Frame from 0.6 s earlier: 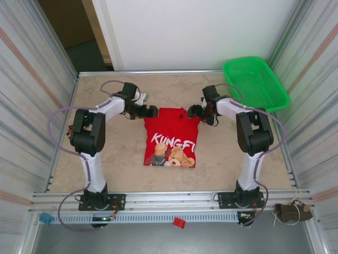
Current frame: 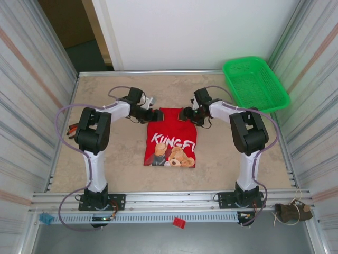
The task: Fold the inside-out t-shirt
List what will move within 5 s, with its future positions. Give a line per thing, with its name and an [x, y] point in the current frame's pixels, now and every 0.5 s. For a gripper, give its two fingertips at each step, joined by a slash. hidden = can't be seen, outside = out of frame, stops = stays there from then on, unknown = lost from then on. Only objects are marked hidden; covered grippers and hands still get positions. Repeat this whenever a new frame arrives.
red printed t-shirt: [171, 138] [170, 125] [169, 113] [169, 112] [170, 117] [170, 122] [170, 123] [170, 122] [170, 121] [171, 121] [166, 118]
robot's left gripper: [155, 121]/[163, 120] [159, 122]/[159, 121] [158, 106]/[158, 106] [154, 81]/[154, 81] [155, 131]/[155, 131] [153, 119]/[154, 119] [144, 117]/[154, 116] [156, 111]/[164, 111] [153, 110]/[161, 108] [160, 120]/[168, 119] [175, 115]/[184, 113]
robot's right gripper: [180, 119]/[189, 123] [185, 121]/[185, 121] [184, 109]/[185, 109] [188, 84]/[189, 84] [187, 134]/[188, 134] [186, 117]/[186, 117] [191, 114]/[199, 117] [182, 115]/[182, 115] [184, 111]/[185, 112] [181, 123]/[182, 123] [198, 102]/[206, 107]

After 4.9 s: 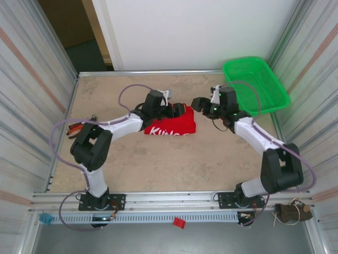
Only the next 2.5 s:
red printed t-shirt: [171, 120] [148, 111] [124, 103] [120, 100] stops
robot's left gripper: [175, 111]/[184, 109] [148, 109]/[157, 104] [123, 93]/[133, 89] [110, 109]/[128, 111] [103, 123]/[121, 124] [106, 118]/[123, 120]
robot's right gripper: [191, 104]/[198, 108] [210, 113]/[221, 120] [215, 117]/[230, 125] [237, 116]/[255, 124] [228, 121]/[246, 125] [227, 118]/[245, 120]

